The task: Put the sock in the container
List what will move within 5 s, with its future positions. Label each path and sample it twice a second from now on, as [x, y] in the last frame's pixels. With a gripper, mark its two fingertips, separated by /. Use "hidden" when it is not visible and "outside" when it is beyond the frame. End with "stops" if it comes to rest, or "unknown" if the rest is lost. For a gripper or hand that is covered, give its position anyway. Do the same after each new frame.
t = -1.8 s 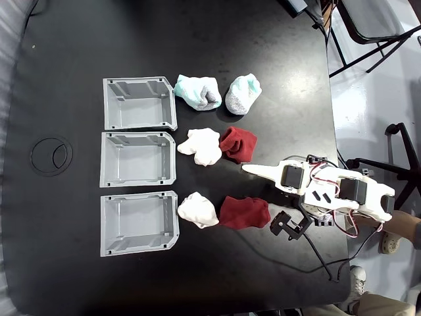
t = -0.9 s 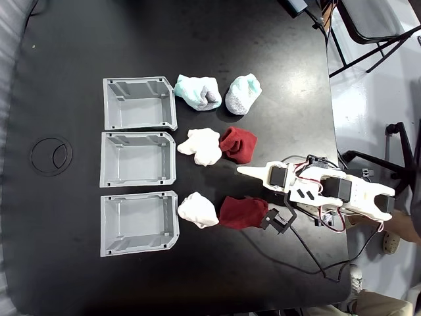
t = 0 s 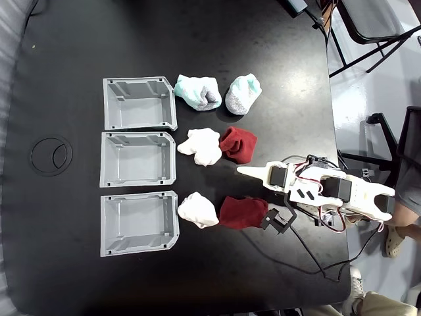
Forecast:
gripper: [238, 169]/[238, 169] [238, 169]/[238, 169] [238, 169]/[238, 169] [238, 169]/[238, 169] [242, 179]/[242, 179] [263, 197]/[263, 198] [259, 206]/[259, 206] [245, 206]/[245, 207] [249, 211]/[249, 211] [248, 206]/[248, 206] [250, 204]/[250, 204]

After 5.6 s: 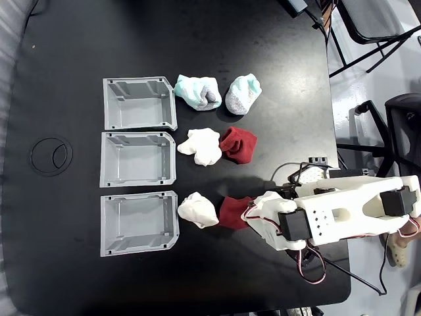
dark red sock: [243, 213] [243, 213] [243, 213] [242, 213] [242, 213] [244, 210] [245, 207] [232, 207] [214, 207] [172, 201] [146, 206]
gripper: [245, 208]/[245, 208] [254, 205]/[241, 224] [257, 198]/[238, 225] [250, 196]/[231, 222] [248, 196]/[230, 221] [248, 199]/[234, 220] [248, 198]/[245, 203] [237, 202]/[236, 203] [219, 207]/[218, 209] [184, 199]/[182, 200] [145, 212]/[144, 214]

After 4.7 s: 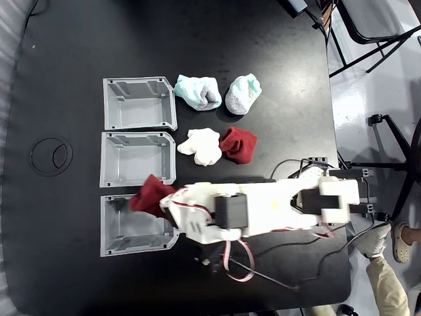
dark red sock: [155, 198] [139, 211] [137, 217] [139, 219] stops
gripper: [165, 202]/[164, 203] [144, 221]/[142, 222] [144, 220]/[136, 228] [152, 218]/[131, 239] [167, 222]/[167, 222] [223, 210]/[223, 210] [260, 165]/[260, 165] [271, 155]/[271, 155] [255, 159]/[255, 159] [245, 162]/[245, 162] [244, 169]/[244, 169]

